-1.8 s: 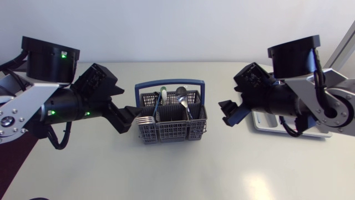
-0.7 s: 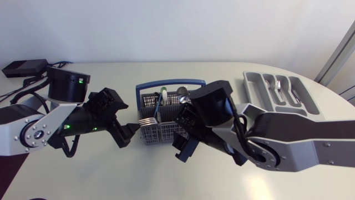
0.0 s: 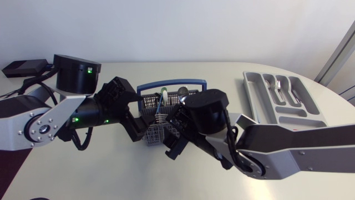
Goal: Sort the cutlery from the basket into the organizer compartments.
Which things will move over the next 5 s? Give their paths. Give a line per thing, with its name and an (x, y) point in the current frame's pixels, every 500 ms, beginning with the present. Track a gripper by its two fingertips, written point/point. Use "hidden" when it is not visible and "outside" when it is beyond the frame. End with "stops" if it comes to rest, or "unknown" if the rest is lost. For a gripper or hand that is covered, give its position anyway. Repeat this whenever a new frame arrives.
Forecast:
silver fork: (161, 122) (163, 122) (163, 121) (167, 117) (178, 109) (209, 96) (262, 80) (288, 78) (300, 79) stops
robot's left gripper: (143, 102)/(158, 123) (146, 103)/(160, 125) (144, 102)/(158, 123) (139, 101)/(154, 122) (138, 104)/(153, 125) (141, 105)/(155, 127) (144, 110)/(157, 133) (148, 111)/(161, 135) (150, 115)/(162, 139) (150, 117)/(162, 143) (151, 118)/(163, 145)
robot's right gripper: (165, 128)/(179, 109) (166, 117)/(178, 104) (168, 111)/(170, 109) (168, 105)/(168, 105) (170, 93)/(170, 93) (204, 72)/(204, 72) (265, 60)/(265, 60) (291, 61)/(291, 61) (298, 67)/(298, 67) (298, 73)/(298, 73) (300, 70)/(300, 70)

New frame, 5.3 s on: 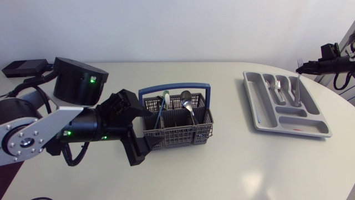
silver fork: (298, 83) (292, 84) (290, 85) (289, 87) (287, 91) (283, 93) (282, 94) (282, 94) (281, 94) (286, 90) (289, 87)
robot's right gripper: (296, 72)/(296, 72) (289, 75)/(289, 75) (285, 79)/(285, 79) (281, 84)/(282, 84) (281, 86)/(283, 86) (277, 94)/(282, 94) (275, 96)/(280, 95) (277, 96)/(279, 96) (278, 96)/(278, 96) (281, 89)/(281, 89) (286, 86)/(286, 86)

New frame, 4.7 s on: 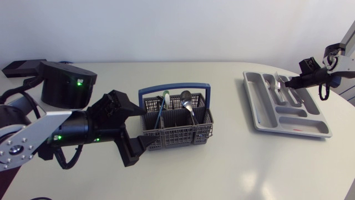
robot's left gripper: (146, 117)/(159, 144) (146, 119)/(158, 145) (146, 118)/(158, 145) (146, 118)/(158, 145) (145, 117)/(158, 144) (146, 118)/(158, 145) (151, 106)/(166, 127) (159, 105)/(172, 119) (161, 106)/(167, 111) (164, 108)/(165, 109) (163, 107)/(163, 108)
robot's right gripper: (286, 86)/(286, 86) (289, 84)/(289, 84) (286, 90)/(286, 90) (281, 92)/(287, 91) (279, 73)/(293, 70) (249, 85)/(263, 78) (241, 100)/(255, 91) (241, 102)/(255, 93) (240, 103)/(254, 94) (239, 105)/(253, 95) (237, 106)/(251, 96)

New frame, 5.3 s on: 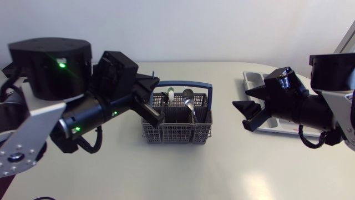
blue chopstick: (151, 99) (162, 94) (172, 89) (178, 86) (177, 88) (207, 84) (252, 80) (272, 95) (265, 99) (262, 107) (262, 111)
robot's left gripper: (159, 84)/(160, 84) (167, 62)/(168, 62) (181, 70)/(181, 70) (183, 70)/(183, 70) (180, 69)/(181, 69) (149, 41)/(164, 34) (142, 65)/(163, 74) (165, 98)/(184, 117) (171, 97)/(191, 113) (175, 99)/(194, 114) (180, 101)/(194, 111)
robot's right gripper: (231, 104)/(245, 93) (215, 98)/(226, 87) (184, 104)/(195, 92) (174, 108)/(182, 100) (176, 104)/(177, 103) (193, 105)/(194, 104) (254, 92)/(255, 91) (271, 106)/(271, 106) (263, 107)/(264, 107) (260, 110)/(265, 110) (257, 112)/(264, 112)

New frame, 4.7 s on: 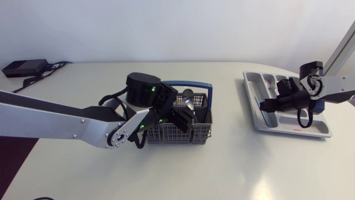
silver spoon: (191, 107) (191, 107) (191, 107) (194, 107) (197, 113) (200, 105) (198, 82) (198, 73) (202, 75) (206, 77) (206, 78)
robot's left gripper: (176, 103)/(194, 116) (183, 104)/(193, 111) (181, 99)/(188, 104) (189, 98)/(192, 100) (194, 106)/(195, 107) (199, 97)/(199, 98) (188, 63)/(188, 63) (191, 67)/(192, 67) (194, 62)/(195, 62) stops
robot's right gripper: (259, 110)/(266, 110) (257, 113)/(264, 113) (256, 114)/(264, 114) (256, 114)/(264, 113) (255, 114)/(263, 113) (253, 113)/(261, 111) (245, 97)/(257, 90) (215, 91)/(227, 82) (200, 84)/(212, 77) (200, 83)/(209, 78) (203, 82)/(204, 81)

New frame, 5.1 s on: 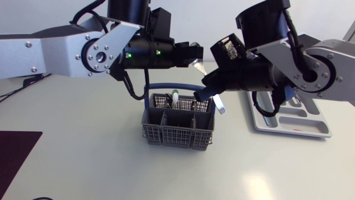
silver spoon: (206, 78) (215, 79) (267, 79) (283, 82) (280, 85) (276, 87) (274, 89) (274, 90) (274, 91) hidden hidden
robot's left gripper: (194, 62)/(198, 62) (176, 43)/(204, 42) (145, 41)/(172, 45) (137, 61)/(162, 72) (140, 72)/(163, 89) (142, 74)/(165, 93) (136, 84)/(158, 106) (135, 112)/(148, 127) (143, 136)/(143, 137) (146, 131)/(146, 132) (144, 119)/(144, 119)
robot's right gripper: (203, 82)/(204, 81) (213, 84)/(214, 83) (262, 83)/(263, 82) (278, 84)/(278, 84) (276, 82)/(277, 82) (274, 86)/(274, 86) (270, 92)/(274, 92) (261, 79)/(271, 78) (226, 90)/(227, 90) (209, 99)/(209, 99) (215, 121)/(215, 121)

